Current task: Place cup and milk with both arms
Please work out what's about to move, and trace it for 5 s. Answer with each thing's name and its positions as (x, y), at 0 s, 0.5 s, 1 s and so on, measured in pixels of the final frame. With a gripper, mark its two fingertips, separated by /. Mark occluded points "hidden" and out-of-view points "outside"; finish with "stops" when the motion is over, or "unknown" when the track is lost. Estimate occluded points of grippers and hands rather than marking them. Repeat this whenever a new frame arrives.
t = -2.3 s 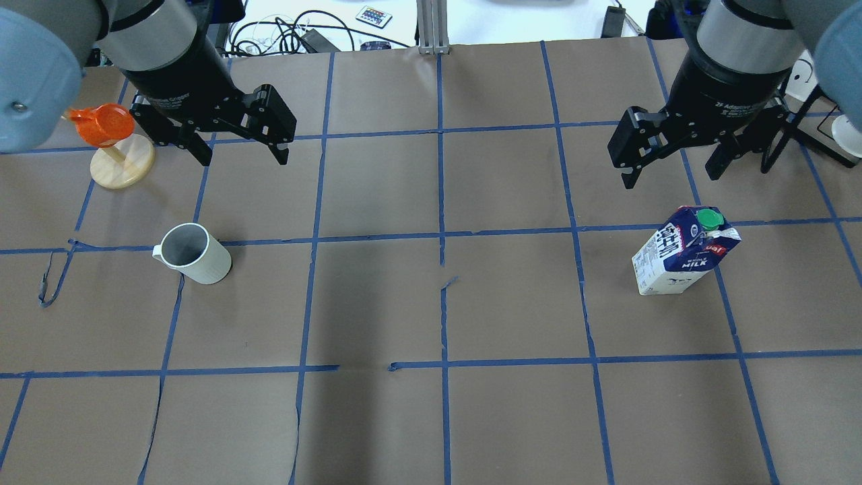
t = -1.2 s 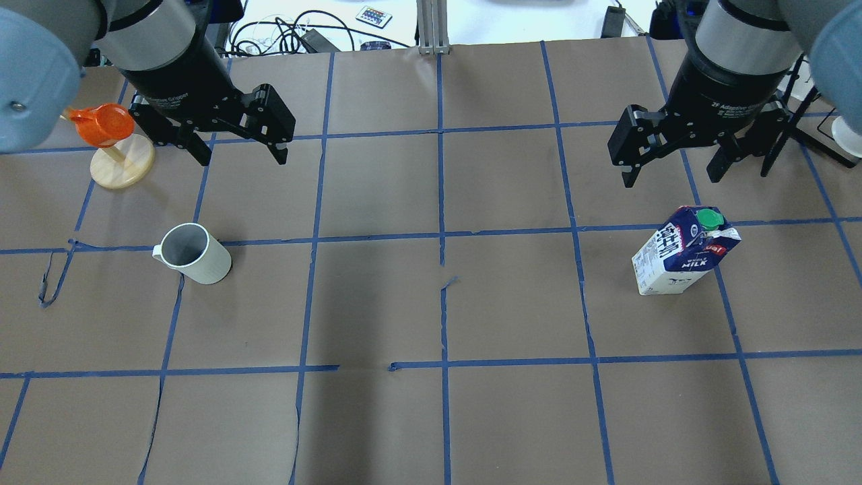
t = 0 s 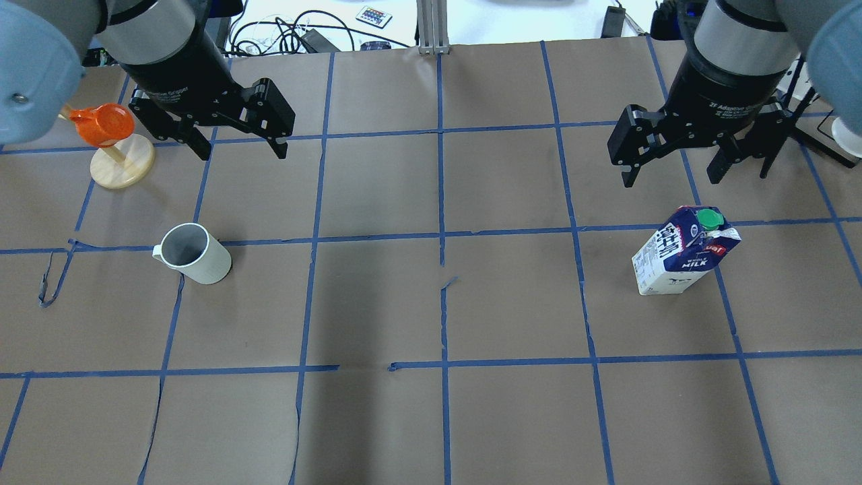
white mug: (194, 253) (194, 253) (194, 253) (194, 253) (194, 253) (194, 253) (194, 253) (212, 246) (271, 213) (357, 184) (395, 182)
robot's left gripper: (212, 155)/(281, 152) (212, 156)/(282, 153) (215, 158)/(284, 156) (214, 162)/(281, 161) (218, 187)/(270, 194) (192, 229)/(238, 239) (200, 244)/(234, 247) (226, 242)/(229, 243) (286, 208)/(289, 208) (379, 178)/(381, 178) (442, 166)/(444, 166)
robot's right gripper: (628, 181)/(707, 178) (627, 179)/(705, 176) (629, 181)/(707, 177) (634, 181)/(708, 178) (683, 181)/(751, 174) (683, 200)/(746, 192) (676, 217)/(736, 208) (673, 219)/(732, 209) (674, 219)/(728, 209) (674, 217)/(726, 207) (682, 220)/(732, 212)

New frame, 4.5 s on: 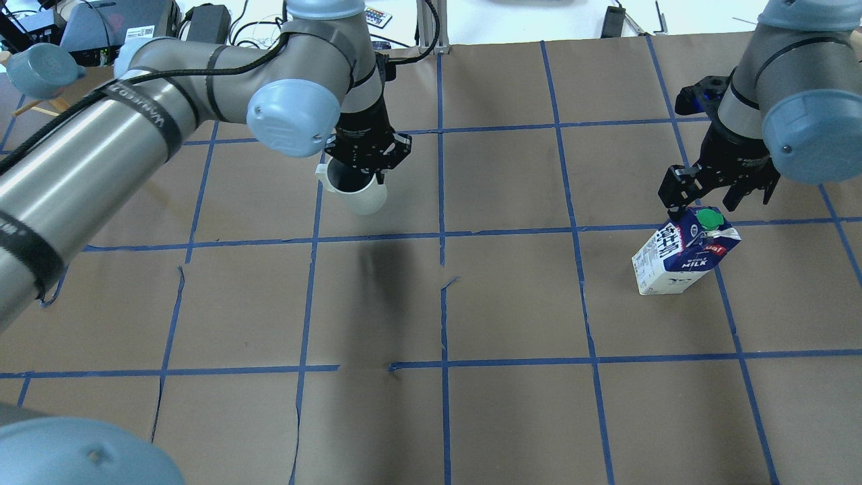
white mug: (356, 185) (394, 183) (432, 181) stops
blue and white milk carton: (684, 252) (684, 252) (684, 252) (684, 252) (685, 250) (671, 219) (614, 181) (552, 148) (525, 148) (503, 151) (493, 155)
robot's left gripper: (374, 179)/(377, 179) (440, 166)/(442, 166) (454, 175)/(456, 175) (442, 168)/(468, 168) (391, 129)/(446, 128) (296, 146)/(360, 144) (229, 173)/(295, 167) (205, 164)/(272, 157) stops
robot's right gripper: (674, 217)/(726, 207) (681, 219)/(732, 211) (684, 224)/(735, 217) (685, 223)/(731, 217) (689, 222)/(713, 220) (679, 190)/(704, 189) (609, 142)/(633, 141) (551, 116)/(574, 113) (521, 115)/(543, 113) (499, 119)/(520, 119) (488, 124)/(509, 124)

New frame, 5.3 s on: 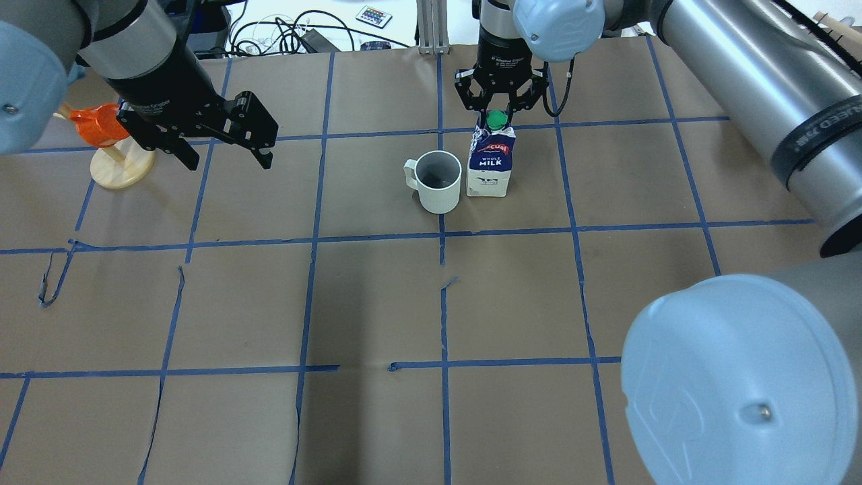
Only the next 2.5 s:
robot's right gripper: (485, 125)/(506, 126) (477, 129)/(498, 130) (467, 127)/(518, 124) (489, 111)/(545, 107) (571, 113)/(636, 109) (604, 143)/(673, 136)

